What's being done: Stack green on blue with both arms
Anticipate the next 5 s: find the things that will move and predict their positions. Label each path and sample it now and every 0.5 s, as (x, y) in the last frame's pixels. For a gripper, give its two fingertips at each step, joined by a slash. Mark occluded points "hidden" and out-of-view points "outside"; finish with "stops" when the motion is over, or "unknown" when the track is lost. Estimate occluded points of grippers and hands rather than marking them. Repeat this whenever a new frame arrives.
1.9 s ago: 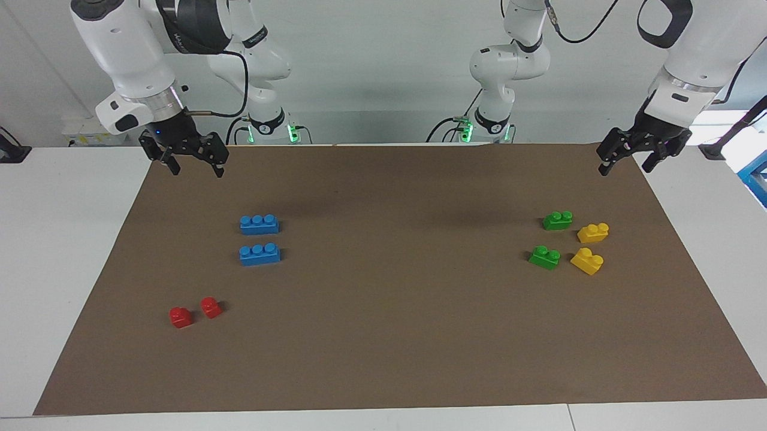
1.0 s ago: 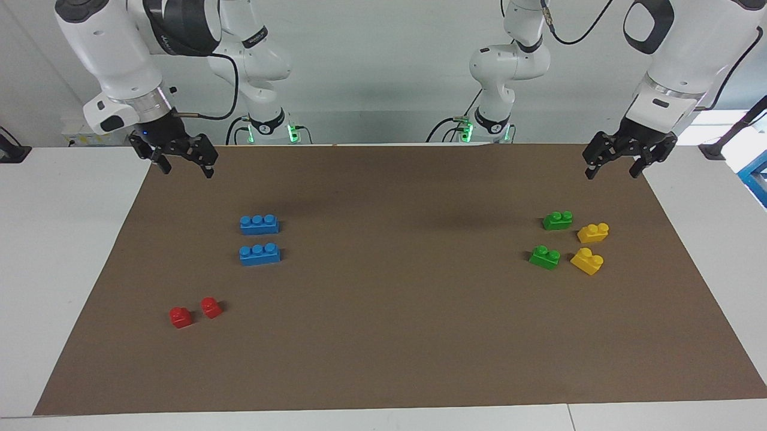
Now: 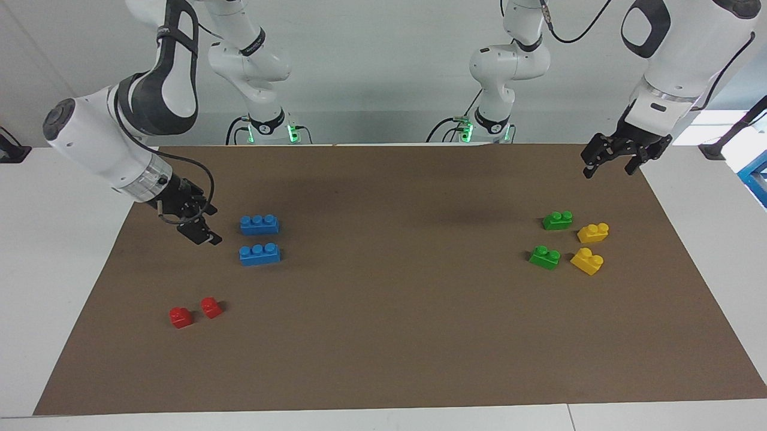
long blue brick: (260, 254) (260, 254) (260, 254) (260, 254) (260, 254) (260, 254) (260, 254) (261, 251) (259, 249) (299, 238) (353, 238)
robot's left gripper: (591, 175)/(629, 171) (583, 185)/(609, 171) (576, 196)/(593, 176) (569, 209)/(581, 188) (566, 236)/(572, 213) (564, 261)/(568, 237) (560, 268)/(562, 244) (557, 276)/(557, 251) (553, 278)/(553, 254) (553, 275)/(553, 260) (554, 274)/(554, 264)
robot's right gripper: (214, 213)/(219, 240) (227, 235)/(227, 264) (248, 241)/(251, 270) (253, 241)/(256, 270) (246, 240)/(249, 268) (241, 240)/(245, 268) (243, 244)/(247, 272) (247, 252)/(250, 266) (246, 254)/(248, 264) (267, 237)/(269, 248) (358, 236)/(359, 247)

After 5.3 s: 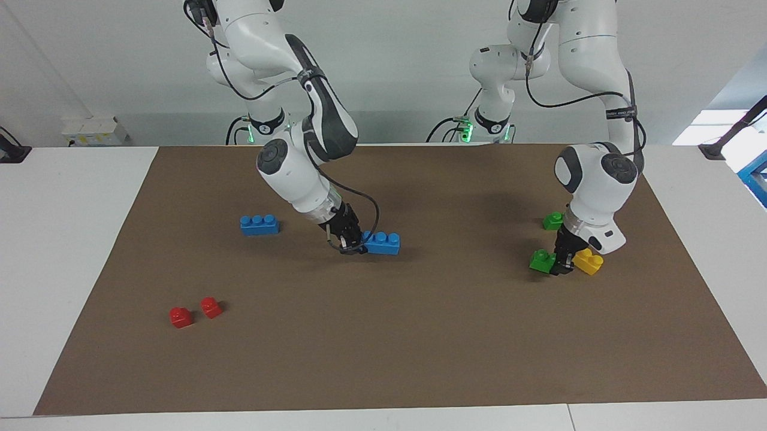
long blue brick: (381, 243) (392, 243) stops
green brick: (543, 261) (537, 244) (485, 237) (451, 231) (424, 222) (405, 218) (406, 223) (407, 228) (405, 230) (403, 232) (400, 235)
robot's left gripper: (557, 272)/(557, 262) (552, 258)/(552, 247) (495, 249)/(494, 238) (460, 240)/(457, 229) (425, 228)/(423, 218) (417, 228)/(414, 219) (420, 233)/(416, 224) (420, 238)/(416, 229) (418, 239)/(414, 229) (414, 241)/(411, 231) (412, 244)/(410, 235)
robot's right gripper: (362, 246)/(363, 256) (375, 243)/(377, 253) stops

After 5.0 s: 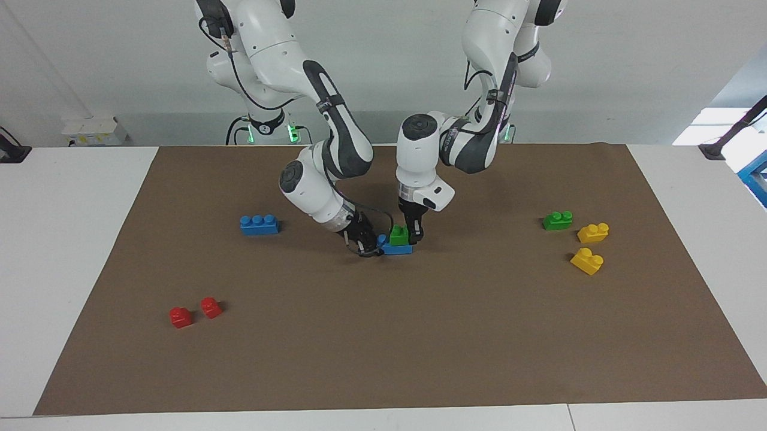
robot's left gripper: (412, 244)/(410, 235) (413, 246)/(410, 235) (426, 255)/(423, 229) (460, 260)/(459, 233) (507, 267)/(509, 240) (546, 263)/(560, 240) (588, 238)/(615, 224) (603, 206)/(638, 199) (599, 194)/(637, 190) (595, 185)/(633, 180) (593, 175)/(630, 170)
robot's right gripper: (380, 245)/(381, 254) (380, 245)/(382, 254) (380, 245)/(381, 254) (373, 240)/(376, 263) (300, 241)/(305, 268) (231, 225)/(248, 245) (188, 191)/(221, 201) (172, 163)/(209, 170) (162, 156)/(202, 162) (157, 156)/(198, 162) (155, 157)/(198, 161)

